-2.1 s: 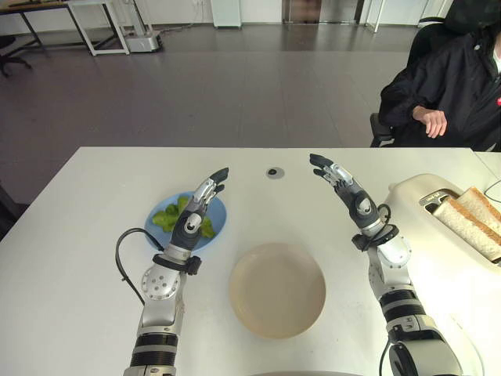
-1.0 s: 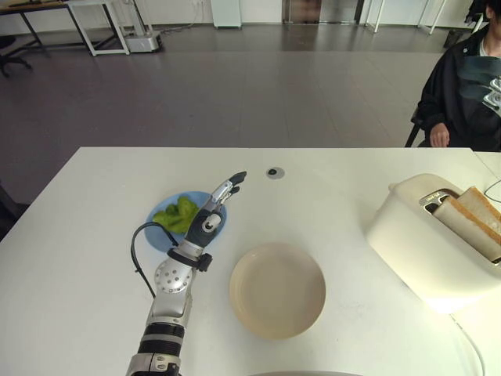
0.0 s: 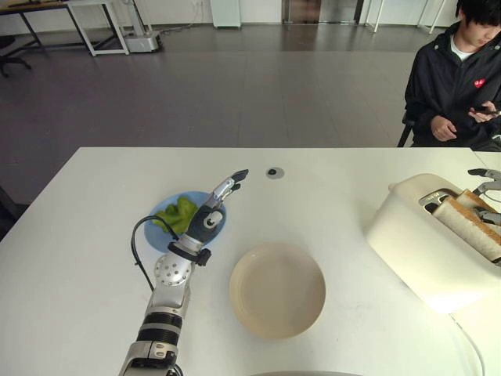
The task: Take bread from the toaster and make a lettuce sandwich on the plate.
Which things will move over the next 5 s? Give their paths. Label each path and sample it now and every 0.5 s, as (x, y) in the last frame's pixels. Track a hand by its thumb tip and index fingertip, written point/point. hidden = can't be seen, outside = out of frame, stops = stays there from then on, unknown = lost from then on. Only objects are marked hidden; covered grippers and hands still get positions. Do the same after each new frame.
white bread slice: (481, 216) (459, 188) (423, 149) (276, 266) (278, 286) stops
green lettuce leaf: (183, 218) (183, 218) (183, 218) (183, 218) (185, 219) (182, 219) (181, 212) (212, 232) (265, 273) (275, 280) (273, 278)
left robot hand: (217, 215)/(248, 170) (205, 211)/(234, 162) (186, 204)/(211, 148) (194, 217)/(198, 184) (199, 234)/(187, 198) (186, 233)/(188, 209) (178, 225)/(190, 202) (209, 255)/(226, 218) (266, 315)/(284, 258) (257, 288)/(273, 227) (232, 239)/(243, 179)
right robot hand: (474, 209)/(468, 172) (472, 180)/(461, 131) (463, 139)/(445, 74) (289, 263)/(262, 226) (294, 317)/(266, 268) (302, 313)/(273, 266) (307, 299)/(281, 253) (313, 278)/(289, 233) (322, 256)/(299, 212) (390, 239)/(378, 198) (473, 223)/(473, 184)
human hand on the left: (455, 128)/(456, 137) (446, 128)/(447, 139) (437, 128)/(438, 139) (452, 137)/(452, 146) (451, 136)/(450, 146) (451, 136)/(450, 146) (451, 136)/(450, 146) (451, 135)/(450, 145) stops
human hand on the right: (483, 104)/(470, 110) outside outside (471, 111)/(463, 115) (477, 110)/(462, 116) (480, 109)/(462, 116) (482, 108)/(462, 115) (483, 106)/(462, 114) stops

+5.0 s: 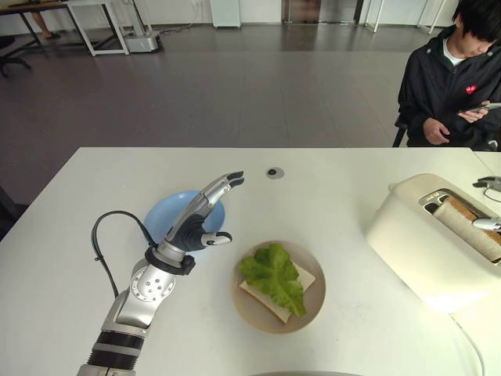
white bread slice: (278, 286) (278, 286) (278, 286) (278, 286) (278, 286) (278, 286) (281, 285) (288, 280) (289, 268) (290, 255) (291, 226)
white bread slice: (469, 230) (470, 215) (457, 158) (307, 224) (279, 269) (279, 277) (280, 280) (285, 277) (286, 266) (287, 253) (290, 224)
green lettuce leaf: (273, 278) (273, 278) (273, 278) (273, 278) (273, 278) (273, 278) (277, 278) (284, 272) (288, 258) (289, 245) (289, 218)
beige plate: (279, 287) (279, 287) (279, 287) (279, 287) (279, 287) (279, 287) (282, 287) (288, 281) (290, 269) (292, 256) (293, 226)
left robot hand: (232, 239)/(243, 179) (233, 240)/(243, 183) (229, 241)/(237, 184) (225, 260)/(231, 187) (255, 304)/(271, 230) (266, 345)/(288, 273) (270, 360)/(290, 296) (278, 357)/(296, 303) (266, 336)/(290, 276) (253, 306)/(273, 259) (261, 267)/(267, 252)
right robot hand: (473, 223)/(473, 184) (472, 208)/(467, 167) (485, 144)/(468, 86) (316, 204)/(310, 179) (286, 249)/(277, 230) (283, 258)/(272, 237) (281, 260)/(271, 239) (305, 228)/(270, 199) (342, 260)/(315, 239) (350, 311)/(347, 304) (324, 278)/(319, 271)
human hand on the right: (481, 103)/(459, 113) (481, 103)/(459, 113) (483, 102)/(462, 113) (483, 102)/(460, 113) (483, 103)/(460, 113) (475, 103)/(460, 113) (482, 104)/(462, 112) (484, 104)/(464, 112) (482, 103)/(463, 111) (479, 104)/(460, 112) (485, 109)/(469, 113)

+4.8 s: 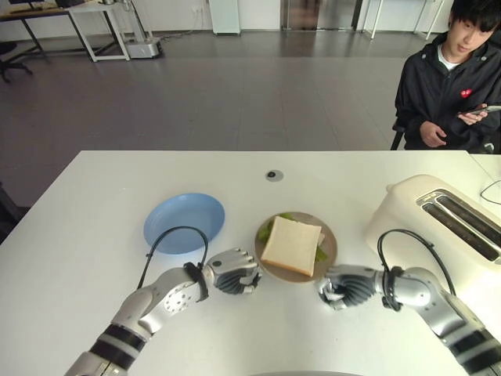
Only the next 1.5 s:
white bread slice: (294, 248) (288, 194) stops
white bread slice: (291, 246) (288, 192) stops
green lettuce leaf: (291, 239) (287, 187) stops
beige plate: (296, 248) (290, 194) stops
left robot hand: (254, 289)/(261, 274) (272, 233)/(276, 219) (257, 239)/(268, 205) (210, 219)/(246, 175)
right robot hand: (330, 305)/(323, 298) (315, 237)/(312, 230) (328, 226)/(310, 190) (346, 210)/(314, 168)
human hand on the right: (478, 107)/(459, 115) (495, 112)/(484, 109) outside outside

